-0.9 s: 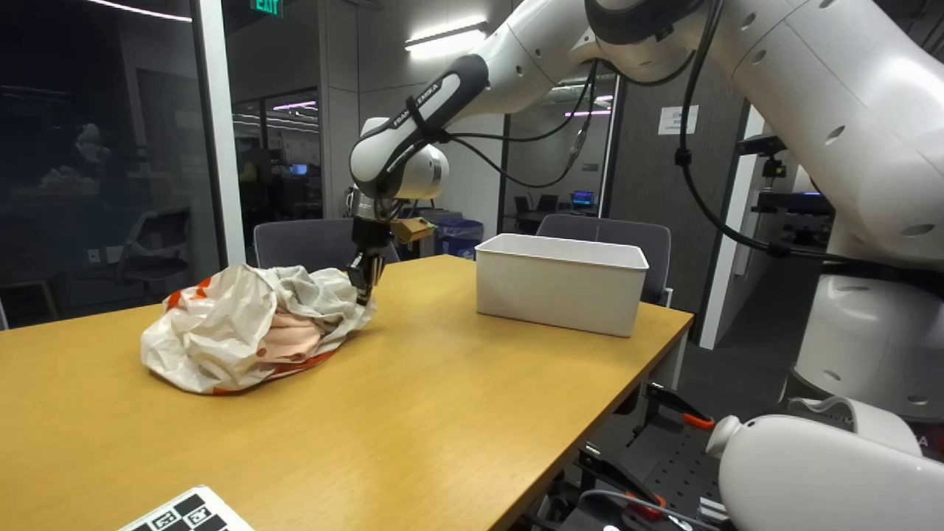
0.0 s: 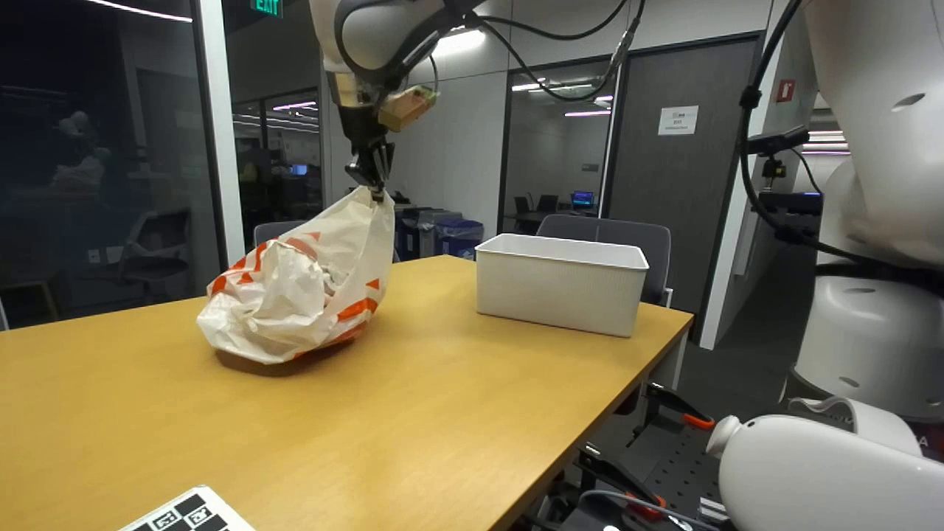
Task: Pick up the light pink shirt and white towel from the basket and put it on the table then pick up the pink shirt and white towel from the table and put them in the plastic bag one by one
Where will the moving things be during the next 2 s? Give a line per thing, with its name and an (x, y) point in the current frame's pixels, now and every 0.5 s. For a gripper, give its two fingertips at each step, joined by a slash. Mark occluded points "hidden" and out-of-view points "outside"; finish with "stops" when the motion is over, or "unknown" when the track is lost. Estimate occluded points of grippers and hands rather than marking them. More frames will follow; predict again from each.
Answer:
white and orange plastic bag: (305, 285) (326, 284) (347, 283) (356, 283) (356, 283)
gripper: (380, 197)/(380, 198) (389, 153)/(389, 154) (407, 206)/(406, 206) (416, 212)/(410, 221) (413, 177)/(397, 194)

